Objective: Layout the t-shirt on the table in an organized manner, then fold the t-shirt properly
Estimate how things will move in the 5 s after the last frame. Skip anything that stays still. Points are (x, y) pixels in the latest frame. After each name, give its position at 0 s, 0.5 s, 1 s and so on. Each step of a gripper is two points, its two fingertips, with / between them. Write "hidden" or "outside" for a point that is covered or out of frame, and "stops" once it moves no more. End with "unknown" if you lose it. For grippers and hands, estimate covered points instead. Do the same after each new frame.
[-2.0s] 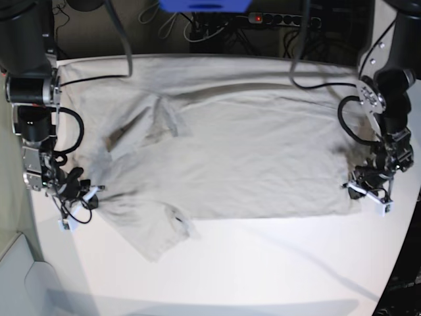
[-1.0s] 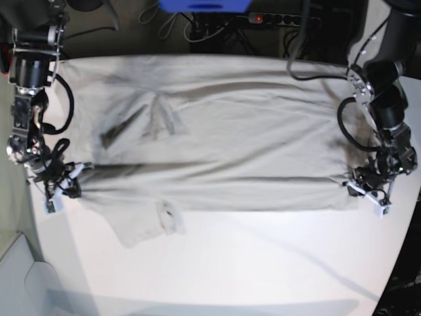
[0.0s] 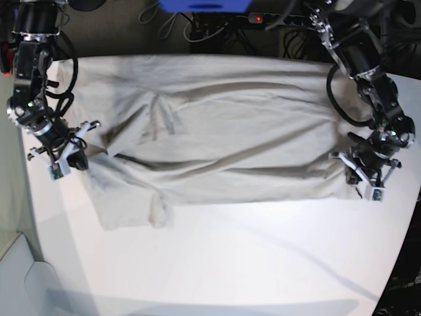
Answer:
light grey t-shirt: (209, 134) (212, 123) (214, 122) (214, 121) (214, 120) (214, 120) (214, 120) (214, 120) (214, 120) (214, 120) (215, 115)
robot's left gripper: (348, 181)/(347, 181) (362, 179)/(362, 179) (373, 171)/(373, 171) (373, 165)/(372, 165) (372, 163)/(371, 163) (371, 163)/(371, 163) (371, 164)/(371, 164) (372, 164)/(371, 164) (372, 164)/(371, 164) (375, 166)/(374, 166) (379, 168)/(379, 168)
robot's right gripper: (87, 168)/(86, 169) (74, 157)/(73, 158) (62, 152)/(61, 152) (64, 158)/(59, 160) (96, 167)/(77, 175) (95, 170)/(79, 176) (107, 168)/(92, 174) (109, 159)/(93, 166) (98, 166)/(97, 166) (91, 174)/(90, 175) (75, 161)/(74, 162)

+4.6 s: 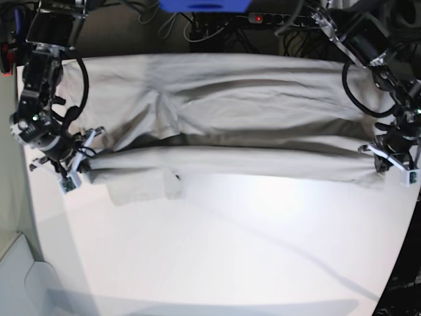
light grey t-shirt: (214, 119) (215, 113) (216, 107) (217, 100) (217, 94) (216, 92) (216, 91) (216, 90) (216, 90) (215, 90) (213, 93)
robot's left gripper: (378, 169)/(378, 169) (378, 165)/(377, 165) (389, 145)/(388, 145) (391, 134)/(390, 134) (390, 119)/(389, 119) (388, 110)/(388, 110) (381, 94)/(380, 94) (381, 94)/(380, 94) (384, 93)/(376, 94) (391, 90)/(369, 92) (387, 98)/(366, 100)
robot's right gripper: (89, 170)/(88, 170) (78, 152)/(76, 152) (83, 135)/(81, 136) (80, 126)/(79, 127) (81, 118)/(80, 118) (92, 107)/(91, 108) (95, 100)/(94, 101) (95, 90)/(94, 91) (99, 86)/(85, 94) (98, 87)/(84, 95) (94, 98)/(80, 107)

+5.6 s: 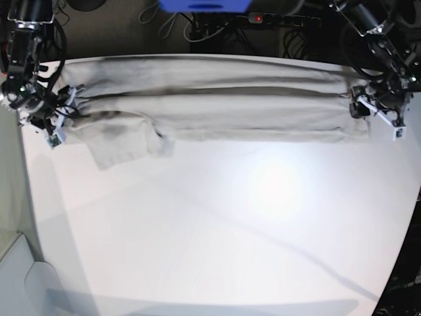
light grey t-shirt: (197, 103) (188, 107) (182, 108) (182, 108) (182, 108) (182, 108) (182, 109) (182, 109) (182, 110) (182, 111) (184, 108)
robot's left gripper: (373, 110)/(350, 112) (358, 114)/(336, 117) (356, 113)/(334, 116) stops
robot's right gripper: (78, 116)/(65, 122) (64, 124)/(51, 131) (39, 132)/(26, 138) (66, 160)/(49, 171) (90, 167)/(67, 177) (89, 169)/(76, 174) (98, 168)/(76, 175) (96, 167)/(73, 175) (91, 169)/(80, 173) (83, 165)/(82, 165) (65, 156)/(63, 156)

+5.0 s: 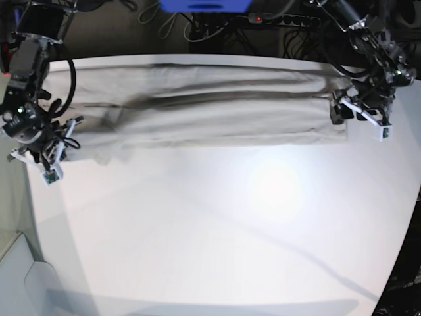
light grey t-shirt: (184, 108) (187, 106) (187, 106) (187, 106) (187, 106) (187, 106) (190, 105) (198, 101) (180, 101) (166, 101) (158, 101)
robot's left gripper: (353, 114)/(331, 117) (353, 114)/(331, 117) (354, 114)/(328, 117) (350, 110)/(323, 113) (348, 107)/(321, 110) (338, 105)/(328, 106) (336, 102)/(333, 103) (355, 119)/(352, 119) (289, 124)/(286, 123) (212, 118)/(210, 116) (185, 111)/(183, 109)
robot's right gripper: (65, 156)/(63, 156) (67, 122)/(65, 122) (67, 122)/(65, 123) (67, 117)/(66, 118) (67, 118)/(66, 119) (68, 118)/(66, 119) (69, 116)/(68, 117) (79, 108)/(77, 108) (81, 109)/(80, 110) stops

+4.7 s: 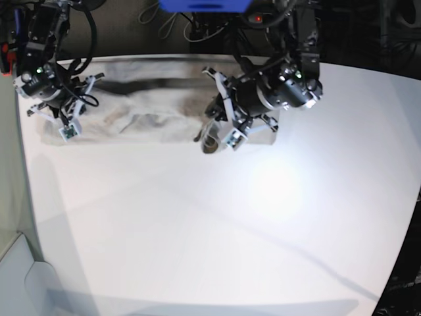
light grey t-shirt: (161, 101) (156, 101) (155, 100) (154, 100) (154, 100) (154, 100) (154, 100) (154, 100) (153, 100) (157, 100) (189, 106)
robot's left gripper: (212, 114)/(209, 112) (186, 111)/(184, 109) (183, 113)/(179, 108) (179, 118)/(165, 101) (248, 138)/(230, 126) (206, 111)/(192, 94) (194, 117)/(182, 97) (286, 122)/(257, 105) (267, 108)/(237, 95) (237, 103)/(228, 98) (282, 115)/(276, 113)
robot's right gripper: (84, 110)/(82, 111) (83, 110)/(82, 111) (83, 110)/(82, 111) (83, 113)/(81, 114) (82, 114)/(80, 115) (81, 117)/(80, 118) (81, 117)/(79, 118) (87, 114)/(73, 121) (89, 113)/(71, 121) (89, 113)/(71, 121) (90, 117)/(66, 127)

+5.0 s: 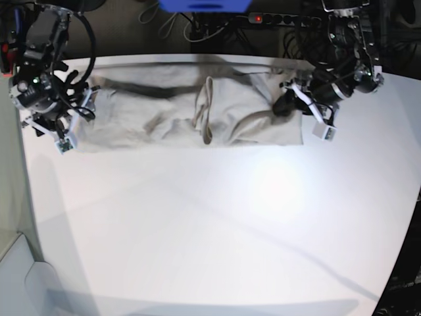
light grey t-shirt: (189, 106) (193, 107) (193, 107) (192, 108) (193, 109) (200, 110) (206, 110) (229, 112) (240, 113) stops
robot's left gripper: (282, 115)/(276, 113) (285, 115)/(279, 113) (285, 115)/(279, 113) (285, 118)/(279, 116) (285, 119)/(280, 117) (285, 119)/(280, 117) (285, 119)/(279, 117) (284, 118)/(279, 116) (279, 118)/(273, 116) (289, 119)/(261, 110) (325, 104)/(296, 100)
robot's right gripper: (90, 117)/(66, 127) (106, 120)/(80, 129) (107, 115)/(82, 123) (102, 117)/(77, 123) (108, 120)/(84, 124) (105, 122)/(102, 122) (118, 138)/(115, 139) (207, 130)/(204, 133) (267, 112)/(264, 115) (266, 113)/(264, 117) (259, 122)/(256, 126)

